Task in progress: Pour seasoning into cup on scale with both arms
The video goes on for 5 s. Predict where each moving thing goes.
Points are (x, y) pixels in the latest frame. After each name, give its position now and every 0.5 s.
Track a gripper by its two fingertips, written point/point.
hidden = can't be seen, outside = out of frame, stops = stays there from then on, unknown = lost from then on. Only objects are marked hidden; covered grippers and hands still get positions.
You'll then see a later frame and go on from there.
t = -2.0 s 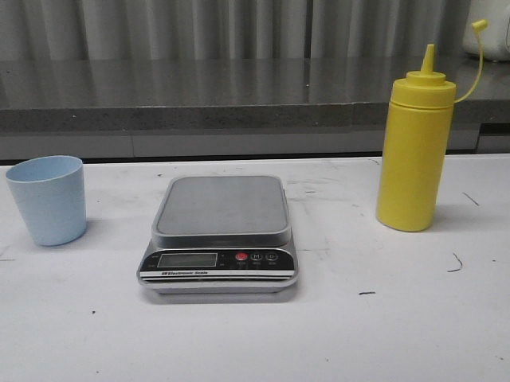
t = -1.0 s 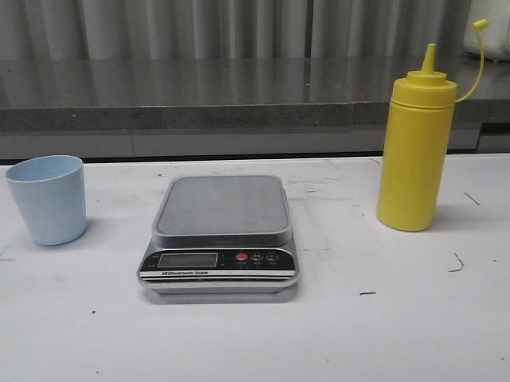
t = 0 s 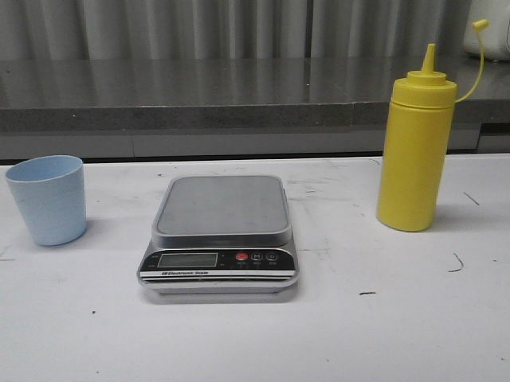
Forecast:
light blue cup: (49, 200) (49, 200) (49, 200) (49, 200) (49, 200) (49, 200) (54, 191) (109, 133) (150, 131) (187, 145) (218, 157)
robot's left gripper: outside outside outside outside outside outside/(31, 194) (14, 193)/(18, 193) (65, 126)/(67, 126) (183, 108)/(185, 108) (194, 148)/(196, 148) (180, 148)/(212, 148)

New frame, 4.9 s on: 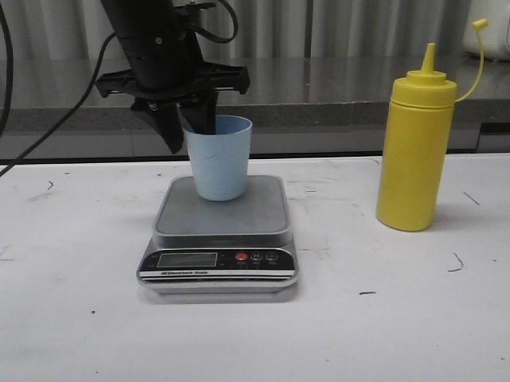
robot's left gripper: (183, 150)/(209, 150) (136, 28)/(176, 24) outside outside outside outside stops
robot's right gripper: outside outside outside outside outside outside outside outside outside (491, 118)/outside (445, 143)/outside

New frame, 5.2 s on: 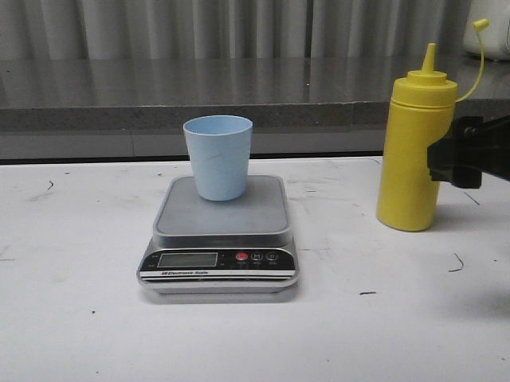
yellow squeeze bottle: (415, 148) (414, 146) (413, 144) (412, 142) (398, 105) (365, 46) (333, 14) (320, 28) (312, 37) (321, 35) (317, 36)
robot's right gripper: (431, 151)/(497, 149) (383, 157)/(440, 153) (361, 168)/(412, 168) (363, 171)/(403, 171) (368, 126)/(407, 106) (344, 88)/(364, 51) (322, 45)/(334, 4) (315, 70)/(321, 31) (321, 80)/(324, 40) (320, 79)/(324, 40) (328, 59)/(329, 16)

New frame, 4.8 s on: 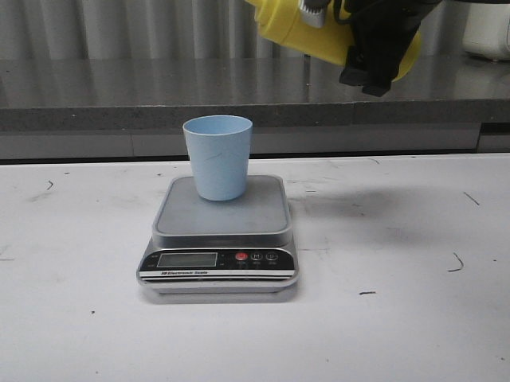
yellow squeeze bottle: (335, 32) (287, 43) (302, 52) (308, 51) (379, 26) (444, 14) (464, 70) (441, 106) (428, 127) (427, 142) (430, 143)
robot's right gripper: (341, 67)/(347, 26) (303, 67)/(294, 24) (329, 58)/(312, 18) (335, 55)/(318, 15) (362, 66)/(378, 28) (410, 43)/(448, 23) (413, 104)/(454, 93) (389, 147)/(427, 141) (375, 163)/(410, 157) (371, 165)/(414, 158) (408, 169)/(459, 169)

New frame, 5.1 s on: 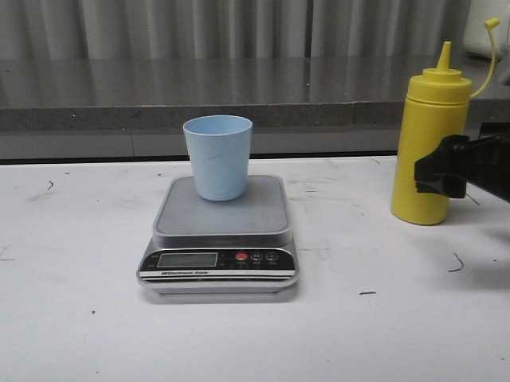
robot's right gripper: (422, 171)/(476, 176) outside/(434, 0) outside stops

